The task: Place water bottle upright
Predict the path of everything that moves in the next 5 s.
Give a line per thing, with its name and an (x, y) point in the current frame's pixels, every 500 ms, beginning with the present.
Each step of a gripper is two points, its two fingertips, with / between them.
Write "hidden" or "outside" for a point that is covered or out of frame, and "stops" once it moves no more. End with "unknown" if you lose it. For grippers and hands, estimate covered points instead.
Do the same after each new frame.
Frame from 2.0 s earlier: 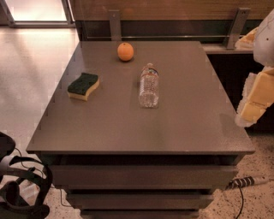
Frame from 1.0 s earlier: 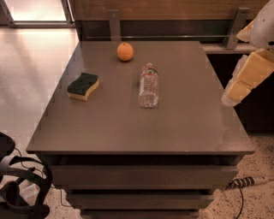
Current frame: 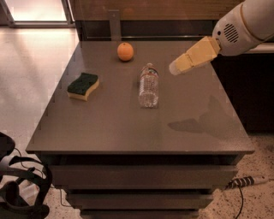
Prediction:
robot gripper with yellow fingers: (172, 70)/(226, 44) (166, 57)/(224, 42) (164, 49)/(223, 43) (161, 53)/(222, 50) (152, 63)/(216, 62) (143, 65)/(207, 64) (135, 65)/(196, 66) (129, 67)/(189, 71) (126, 72)/(185, 77) (125, 76)/(182, 82) (125, 79)/(180, 83)

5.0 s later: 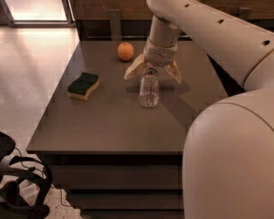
clear plastic water bottle: (149, 86) (151, 86) (153, 85) (153, 85) (161, 80) (175, 72) (193, 61) (205, 48) (209, 41) (209, 38) (206, 38)
robot gripper with yellow fingers: (125, 79)/(180, 83) (137, 85)/(168, 86) (141, 86)/(163, 86) (141, 86)/(162, 86) (149, 81)/(170, 80) (163, 73)/(183, 71) (181, 62)/(198, 60) (192, 48)/(205, 45) (197, 42)/(207, 37) (196, 42)/(205, 33) (194, 43)/(203, 31)

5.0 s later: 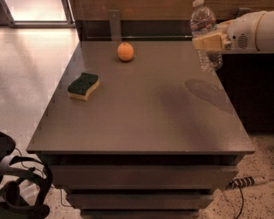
clear plastic water bottle: (206, 38) (203, 37) (196, 39) (188, 41) (182, 45) (179, 52) (175, 59) (174, 62) (173, 64) stops
robot gripper with yellow fingers: (194, 43)/(203, 31) (191, 44)/(200, 30) (185, 45)/(194, 32) (178, 48)/(187, 35) (172, 51)/(182, 40) (169, 57)/(179, 46) (165, 63)/(175, 53) (164, 66)/(174, 55) (163, 70)/(173, 58) (162, 72)/(173, 60) (162, 72)/(173, 59)

